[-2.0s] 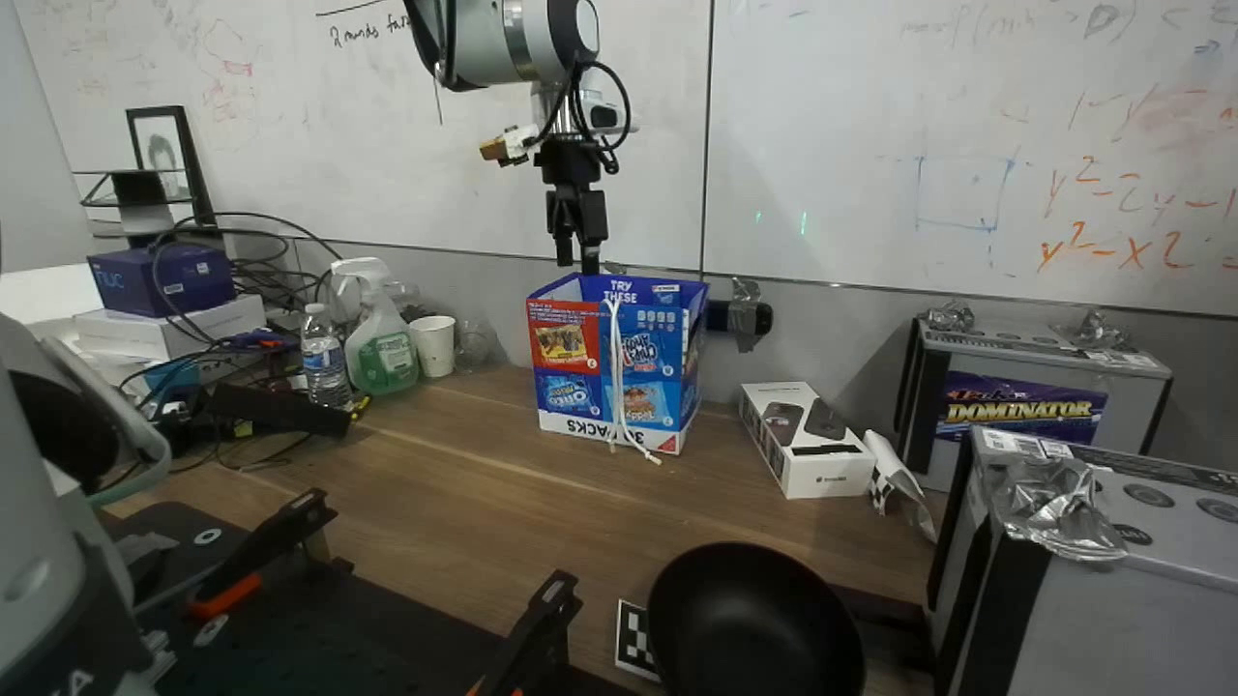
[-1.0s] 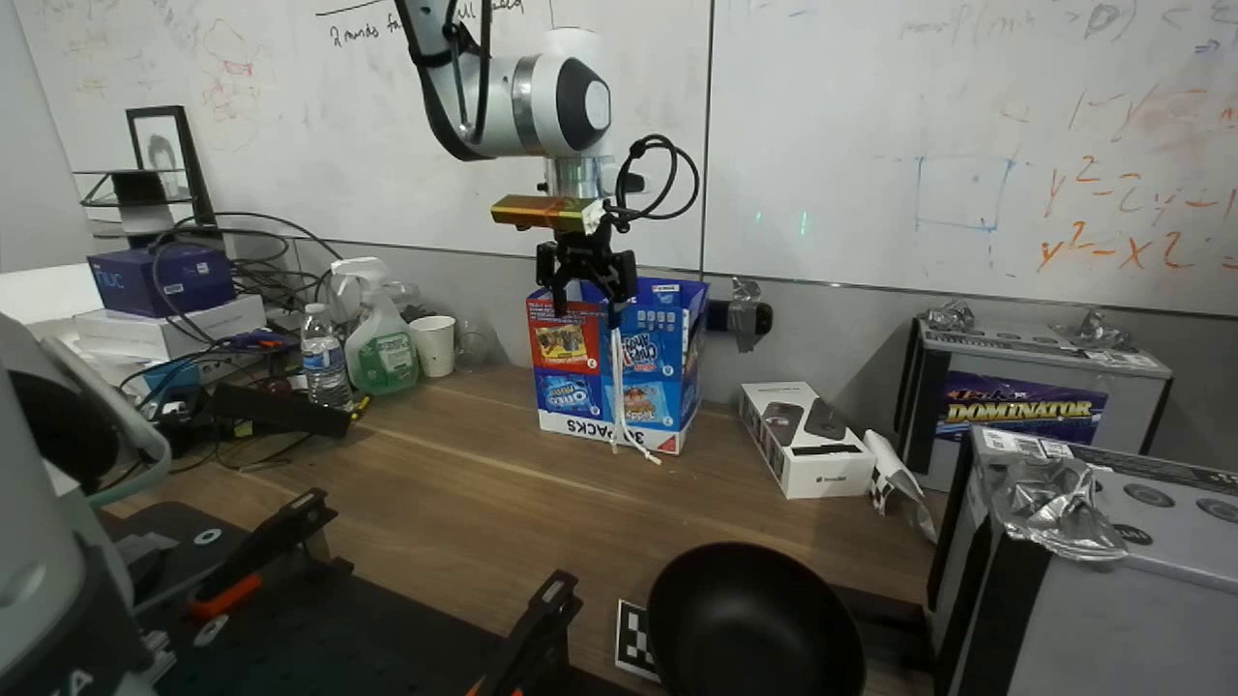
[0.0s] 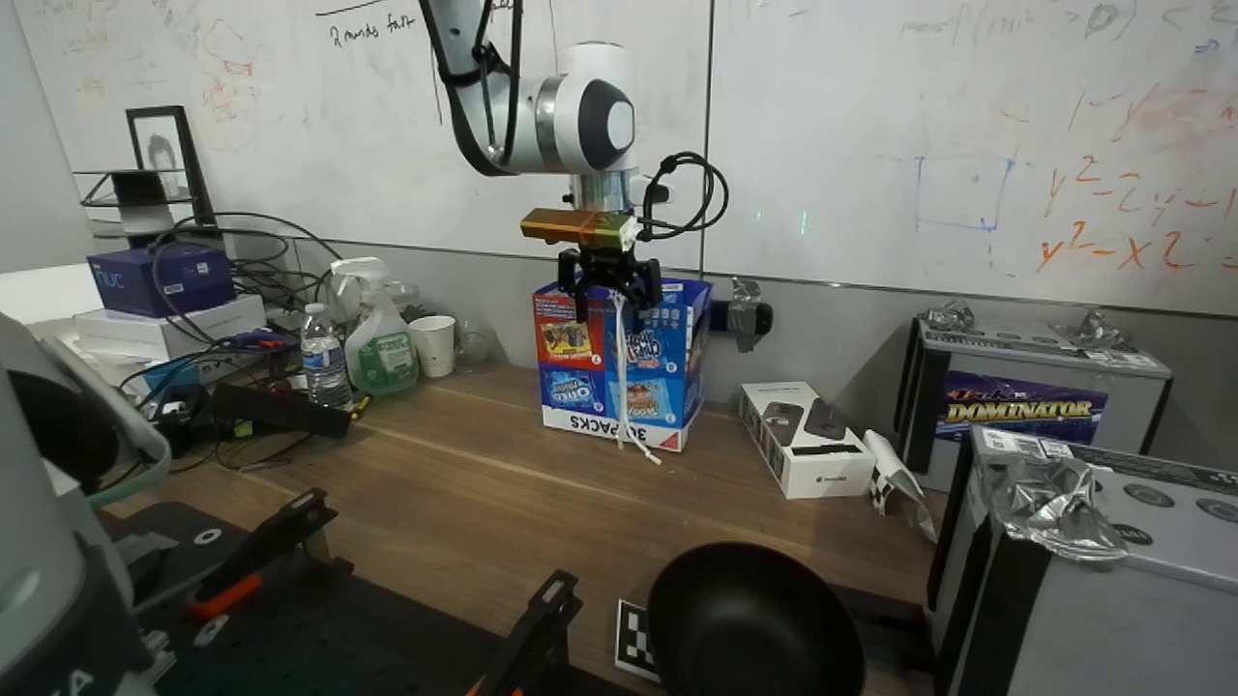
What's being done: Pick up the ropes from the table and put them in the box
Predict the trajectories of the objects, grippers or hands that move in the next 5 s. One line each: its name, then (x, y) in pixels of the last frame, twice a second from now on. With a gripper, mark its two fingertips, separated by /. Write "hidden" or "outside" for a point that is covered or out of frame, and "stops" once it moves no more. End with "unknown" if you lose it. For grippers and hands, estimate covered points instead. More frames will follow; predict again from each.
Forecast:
white rope: (623, 377) (622, 377) (619, 377) (609, 377) (605, 364) (598, 357) (600, 371) stops
gripper: (637, 333)/(584, 323) (636, 335)/(584, 325) (622, 340)/(598, 336) (614, 339)/(607, 338) (610, 293)/(604, 291) (606, 216)/(600, 215) (623, 192)/(616, 192) (627, 235)/(609, 234) (613, 251)/(567, 249) (595, 288)/(541, 283) (592, 328)/(541, 317)

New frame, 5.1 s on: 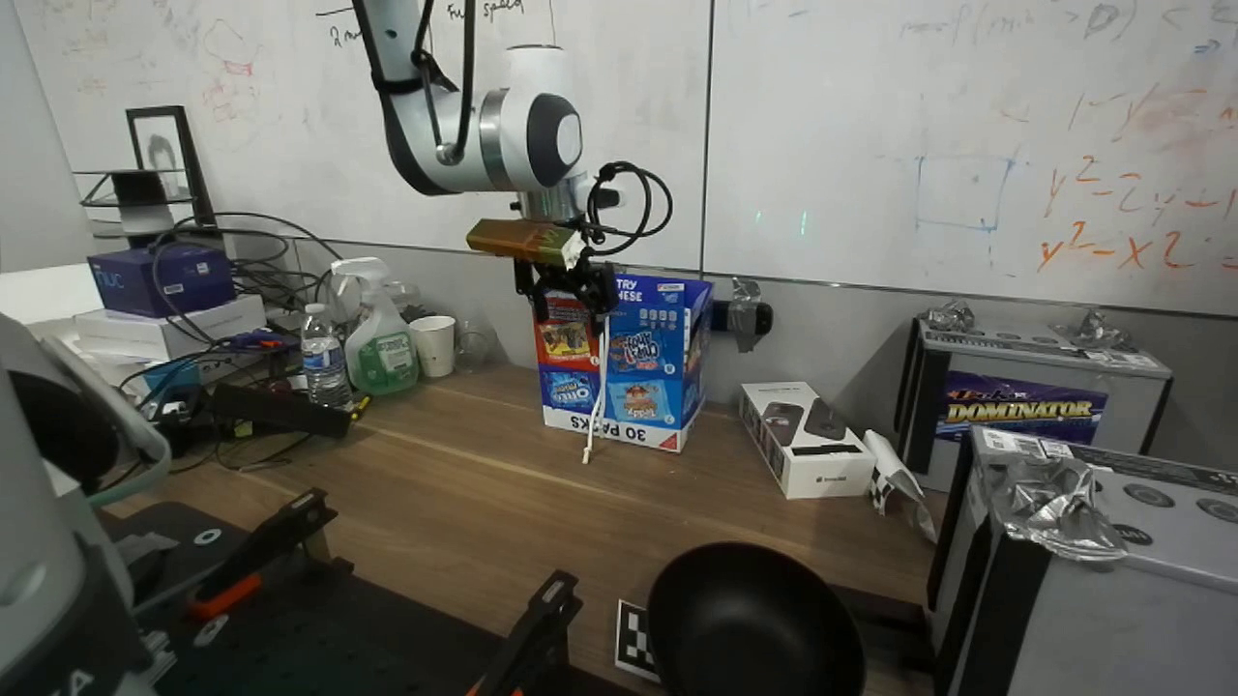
white rope: (600, 371) (601, 371) (602, 373) (599, 373) (590, 371) (593, 364) (603, 323) (619, 261) (632, 224) (620, 268) hidden
gripper: (595, 333)/(544, 323) (612, 336)/(562, 325) (617, 340)/(568, 329) (604, 346)/(581, 341) (594, 345)/(591, 345) (596, 343)/(592, 342) (602, 290)/(599, 289) (614, 206)/(611, 206) (624, 170)/(621, 170) (617, 220)/(611, 219) (609, 232)/(578, 233)

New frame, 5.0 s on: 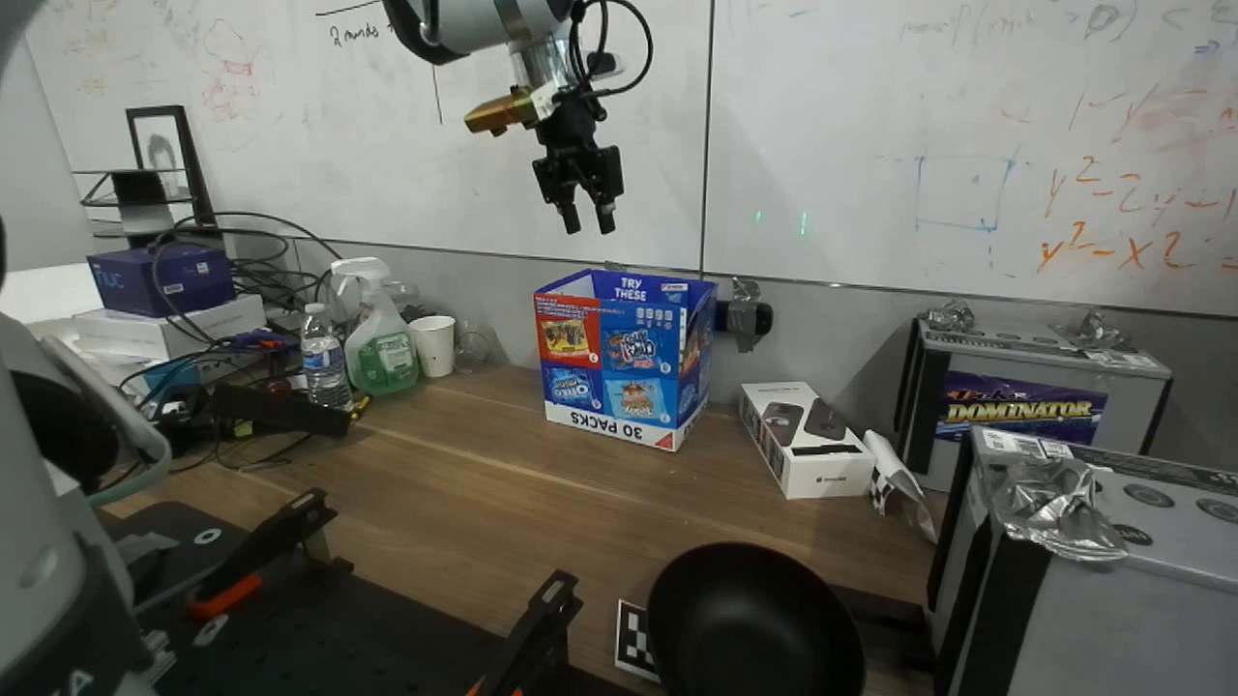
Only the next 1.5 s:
gripper: (609, 232)/(578, 233) (539, 197)/(490, 211) (514, 239)/(446, 247) (510, 243)/(434, 235)

